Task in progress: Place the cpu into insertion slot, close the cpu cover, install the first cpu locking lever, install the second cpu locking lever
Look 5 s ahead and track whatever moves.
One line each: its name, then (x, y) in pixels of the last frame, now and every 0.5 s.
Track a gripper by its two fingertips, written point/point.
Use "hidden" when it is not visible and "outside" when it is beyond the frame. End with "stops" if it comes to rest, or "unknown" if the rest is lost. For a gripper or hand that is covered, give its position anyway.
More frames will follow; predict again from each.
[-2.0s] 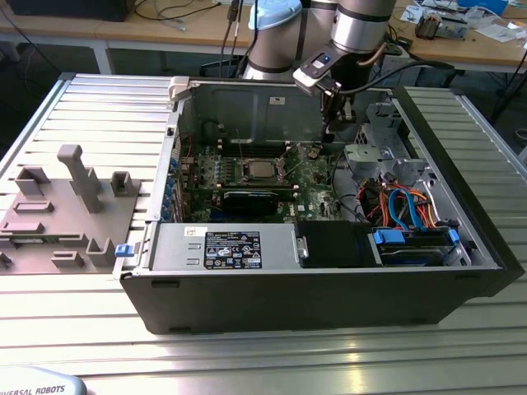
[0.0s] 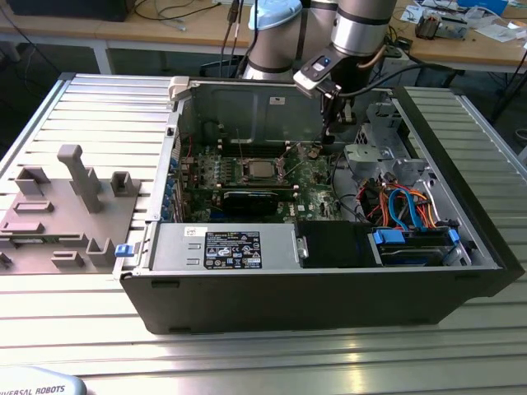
metal CPU socket cover: (291, 161) (291, 161) (291, 161) (291, 161) (291, 161) (290, 161) (290, 161) (287, 161) (284, 160) (281, 159) (279, 159)
gripper: (326, 141)/(325, 141) (325, 142)/(325, 142) (325, 142)/(325, 142) (325, 143)/(325, 143) (325, 144)/(325, 144) (324, 146)/(324, 146) (317, 150)/(317, 149) (303, 154)/(303, 154) (299, 154)/(299, 154) (294, 155)/(294, 155) (291, 155)/(291, 155)

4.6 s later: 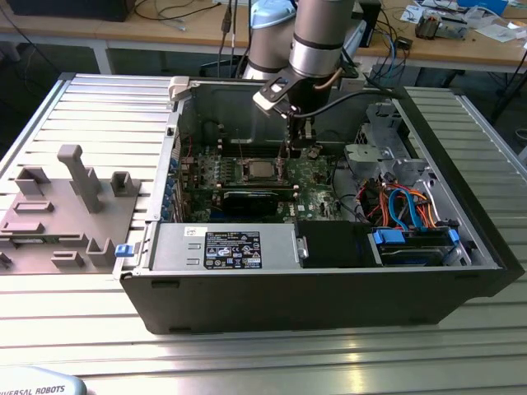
metal CPU socket cover: (281, 159) (279, 159) (272, 162) (263, 168) stops
gripper: (293, 155)/(293, 155) (290, 156)/(290, 155) (285, 157)/(285, 157) (280, 158)/(280, 158) (274, 161)/(274, 160) (269, 162)/(269, 162) (263, 164)/(263, 164) (255, 167)/(255, 167) (250, 169)/(250, 169) (252, 169)/(252, 169) (261, 169)/(261, 169)

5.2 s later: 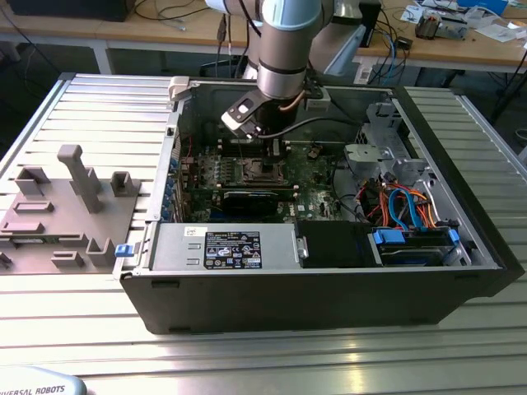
gripper: (265, 169)/(265, 169) (269, 165)/(269, 165) (270, 158)/(270, 157) (271, 150)/(271, 150) (272, 144)/(272, 144) (272, 139)/(272, 138) stops

